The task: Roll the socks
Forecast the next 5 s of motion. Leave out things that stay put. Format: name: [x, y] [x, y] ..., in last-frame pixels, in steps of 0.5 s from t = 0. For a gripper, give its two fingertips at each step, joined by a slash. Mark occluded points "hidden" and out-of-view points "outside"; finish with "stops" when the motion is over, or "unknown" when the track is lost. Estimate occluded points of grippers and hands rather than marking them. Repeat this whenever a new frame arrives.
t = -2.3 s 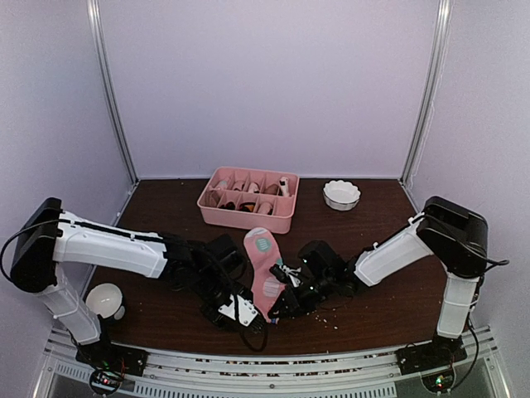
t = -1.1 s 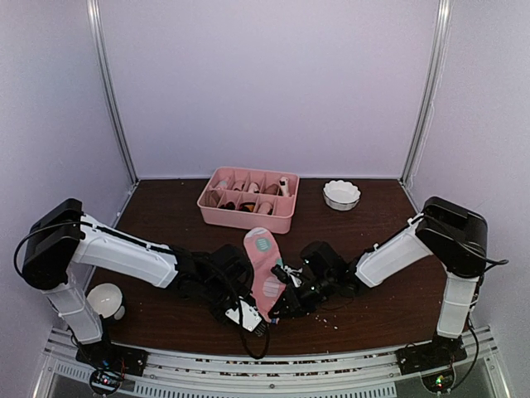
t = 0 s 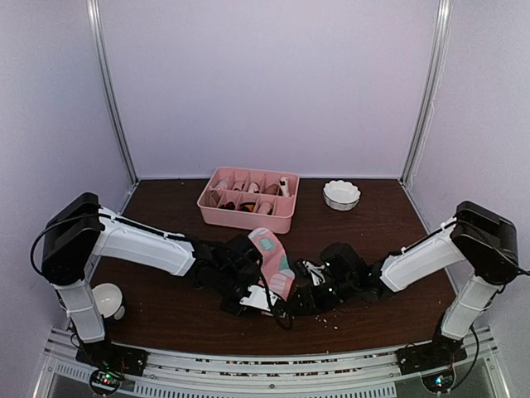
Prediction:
pink patterned socks: [272, 270] [271, 273] [265, 276] [259, 278] [257, 279] [253, 278] [248, 277] stops
robot's left gripper: [259, 311]/[258, 313] [256, 313]/[256, 314] [253, 315]/[253, 315] [249, 318]/[248, 318] [248, 318]/[248, 319] [248, 318]/[248, 319] [247, 317]/[244, 320] [235, 296]/[228, 310] [231, 289]/[225, 304] [235, 306]/[230, 317] [241, 306]/[236, 318]
robot's right gripper: [285, 308]/[292, 308] [319, 285]/[344, 275] [314, 305]/[337, 279] [283, 323]/[290, 301] [265, 328]/[267, 308] [264, 329]/[265, 313] [261, 321]/[262, 315] [254, 325]/[254, 323] [249, 323]/[250, 321] stops

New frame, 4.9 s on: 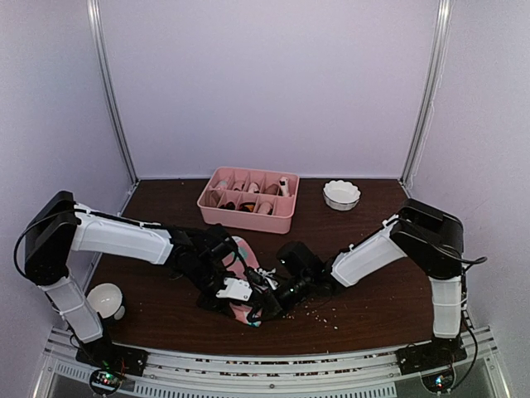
pink patterned socks: [246, 280] [246, 280] [248, 279] [246, 279] [244, 279] [255, 282] [272, 282] [288, 282] stops
robot's left gripper: [240, 305]/[234, 317] [242, 312]/[241, 316] [256, 308]/[255, 310] [245, 308]/[244, 309] [240, 311]/[240, 313] [254, 317]/[253, 318] [278, 316]/[277, 318] stops
robot's right gripper: [250, 321]/[251, 320] [250, 320]/[253, 320] [268, 308]/[280, 302] [281, 284]/[287, 282] [253, 275]/[254, 275] [276, 286]/[277, 286] [303, 287]/[304, 287] [336, 272]/[359, 266] [308, 325]/[321, 306] [290, 328]/[299, 309] [286, 318]/[288, 315]

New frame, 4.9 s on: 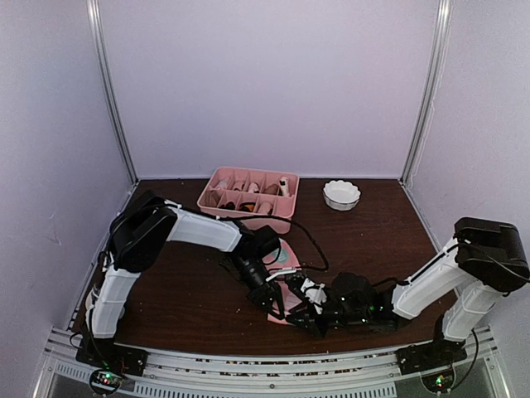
robot's left gripper: [282, 316]/[282, 318] [268, 302]/[266, 315] [267, 296]/[263, 314] [271, 306]/[264, 322] [271, 304]/[265, 318] [276, 302]/[272, 312] [280, 303]/[278, 308] [277, 303]/[275, 308] [279, 308]/[277, 312] [278, 309]/[276, 313] [275, 312]/[273, 316]
robot's right gripper: [286, 320]/[289, 314] [276, 311]/[277, 310] [280, 310]/[280, 310] [281, 311]/[282, 311] [282, 310]/[282, 310] [282, 308]/[283, 308] [296, 300]/[302, 299] [319, 285]/[343, 277] [311, 313]/[331, 287] [284, 321]/[291, 297] [283, 316]/[284, 309]

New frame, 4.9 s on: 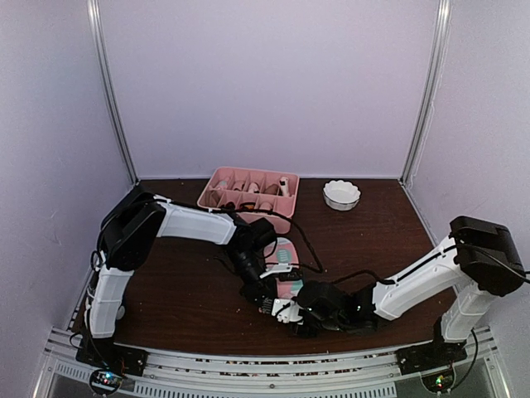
robot's left gripper: [276, 311]/[274, 316] [263, 298]/[254, 317] [259, 287]/[251, 310] [271, 293]/[265, 309] [277, 299]/[276, 302] [278, 301]/[277, 303] [274, 304]/[274, 305] [270, 308]/[269, 310] stops
robot's right gripper: [283, 316]/[285, 307] [281, 314]/[282, 310] [283, 312]/[284, 309] [282, 312]/[283, 309] [286, 310]/[287, 308] [297, 314]/[314, 293] [319, 285]/[343, 264] [298, 328]/[309, 291] [288, 319]/[298, 288] [318, 294]/[337, 275] [287, 319]/[290, 302]

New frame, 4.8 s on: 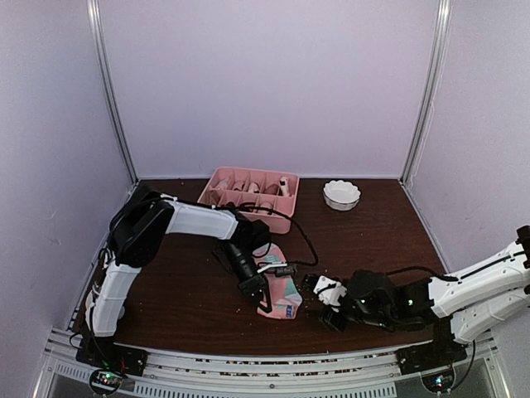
pink patterned socks: [277, 282] [276, 282] [275, 282] [272, 280] [269, 279] [267, 277] [266, 276] [268, 275] [269, 275] [272, 275] [275, 276]
robot's left gripper: [268, 311]/[268, 312] [269, 311]/[269, 312] [268, 312]/[268, 312] [265, 312]/[266, 312] [257, 306]/[258, 309] [242, 267]/[244, 290] [226, 261]/[229, 287] [253, 291]/[246, 311] [260, 287]/[254, 303] [263, 294]/[261, 300] [268, 299]/[267, 301]
robot's right gripper: [305, 310]/[315, 290] [279, 323]/[280, 309] [275, 321]/[276, 306] [273, 320]/[276, 305] [267, 310]/[269, 304] [264, 310]/[266, 305] [263, 307]/[265, 303] [268, 303]/[269, 301] [269, 303]/[271, 302] [270, 303]/[272, 302] [281, 308]/[292, 295]

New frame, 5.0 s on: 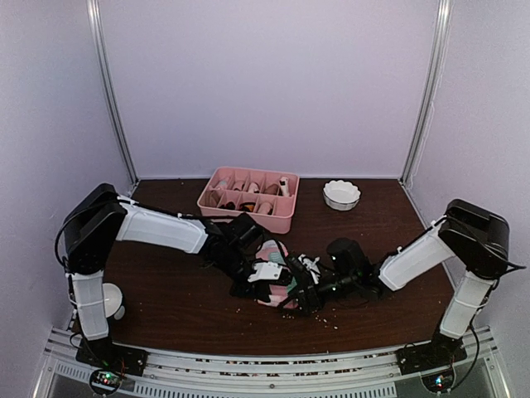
pink patterned socks: [275, 275] [270, 284] [269, 287] [268, 289] [268, 289] [268, 287] [265, 286] [262, 285] [266, 285] [273, 284] [274, 283]
robot's left gripper: [268, 299]/[268, 301] [260, 308]/[260, 310] [260, 315]/[259, 316] [261, 317]/[261, 317] [261, 317]/[261, 317] [258, 309]/[255, 318] [243, 286]/[240, 304] [250, 296]/[245, 314] [253, 300]/[252, 304] [269, 300]/[268, 303] [268, 301]/[267, 303]
robot's right gripper: [280, 308]/[291, 295] [306, 293]/[327, 278] [305, 298]/[327, 273] [285, 332]/[291, 304] [273, 326]/[274, 308] [270, 320]/[271, 315] [267, 315]/[268, 312] [262, 313]/[263, 311] [264, 312]/[265, 310] [273, 310]/[288, 295] [313, 282]/[339, 267]

